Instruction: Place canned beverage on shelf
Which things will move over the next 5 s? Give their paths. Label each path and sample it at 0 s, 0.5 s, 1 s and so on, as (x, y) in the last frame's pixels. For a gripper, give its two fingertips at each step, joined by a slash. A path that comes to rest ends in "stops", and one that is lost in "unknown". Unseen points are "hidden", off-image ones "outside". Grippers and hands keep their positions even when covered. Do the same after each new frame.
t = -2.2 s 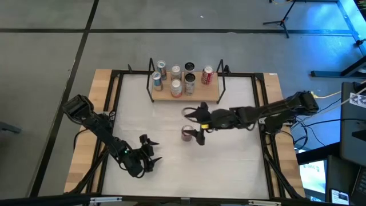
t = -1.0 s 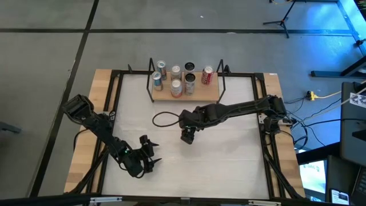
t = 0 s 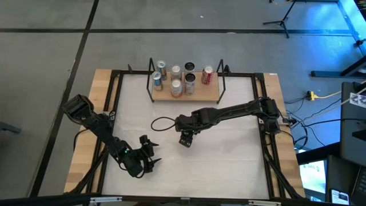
robot's right gripper: (184, 136)/(189, 127) (192, 121)/(199, 111) (205, 95)/(214, 88) (206, 88)/(216, 84) (205, 88)/(214, 84) (205, 87)/(214, 83) (203, 89)/(212, 84) (203, 89)/(212, 84) (202, 89)/(211, 84) (201, 89)/(213, 83) (207, 86)/(218, 77)

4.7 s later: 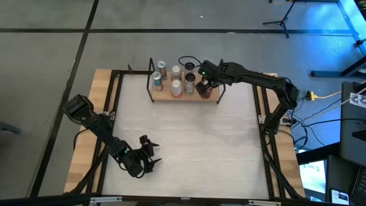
robot's left gripper: (160, 146)/(162, 158) (159, 148)/(161, 160) (168, 151)/(166, 163) (174, 150)/(173, 162) (169, 132)/(168, 139) (150, 129)/(150, 130) (146, 124)/(146, 124) stops
robot's right gripper: (201, 88)/(212, 81) (211, 97)/(221, 85) (217, 134)/(219, 119) (214, 133)/(217, 120) (212, 126)/(212, 120) (217, 123)/(217, 122) (225, 119)/(225, 119) (229, 119)/(229, 119) stops

